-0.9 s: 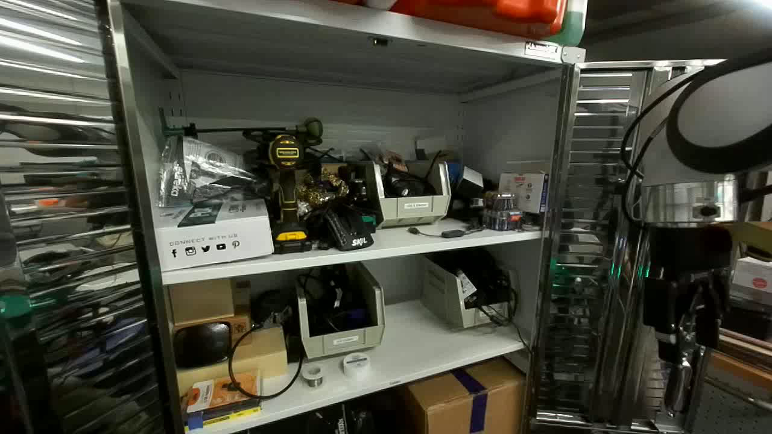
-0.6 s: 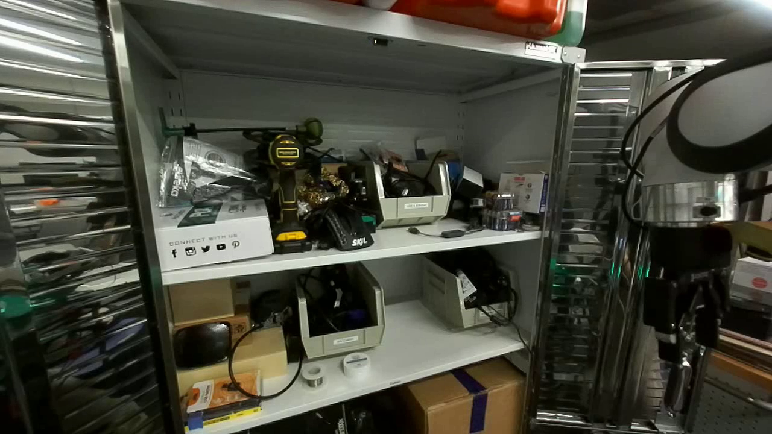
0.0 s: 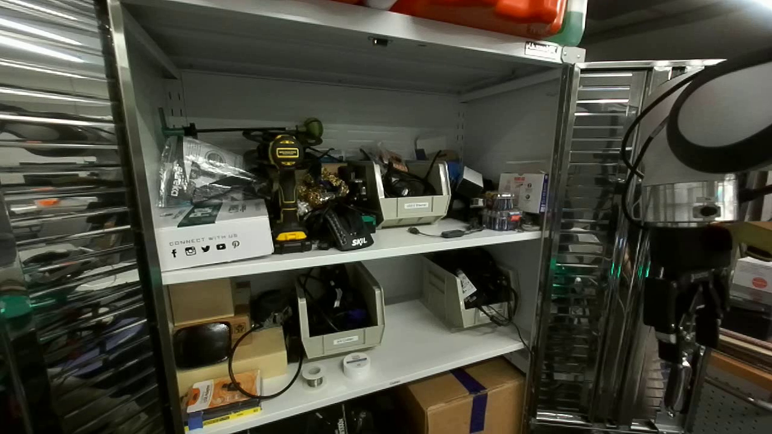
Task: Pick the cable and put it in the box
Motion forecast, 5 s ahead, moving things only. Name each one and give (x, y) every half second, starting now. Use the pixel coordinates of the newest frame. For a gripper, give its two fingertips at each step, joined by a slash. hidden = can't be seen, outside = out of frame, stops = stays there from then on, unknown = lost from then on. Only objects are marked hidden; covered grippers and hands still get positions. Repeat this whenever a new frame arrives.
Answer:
gripper: (704, 346)/(671, 361) (651, 342)/(607, 348) (579, 311)/(530, 306) (528, 265)/(484, 255) (490, 237)/(451, 226) (479, 231)/(443, 219) (473, 231)/(439, 220) (477, 236)/(443, 228) (471, 238)/(438, 230) (469, 239)/(448, 236) (468, 239)/(454, 237)

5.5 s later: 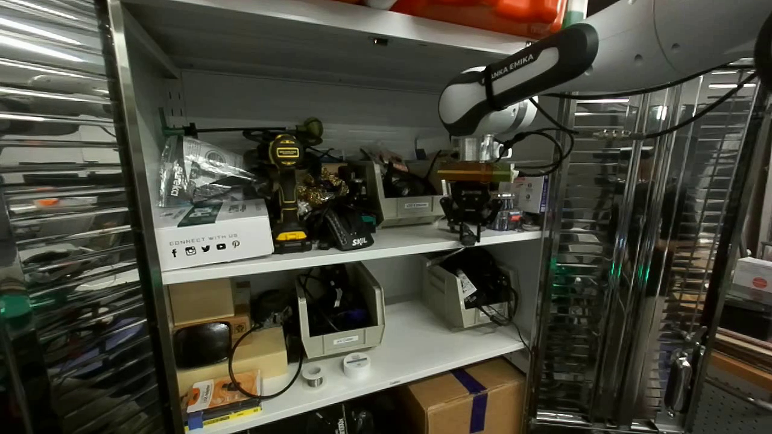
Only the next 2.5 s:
short black cable: (462, 246) (462, 234) (461, 223) (460, 211) (446, 186) (434, 166)
gripper: (478, 242)/(464, 241) (479, 234)/(465, 232) (476, 223)/(462, 220) (490, 179)/(475, 175) (483, 152)/(468, 147) (453, 162)/(440, 158)

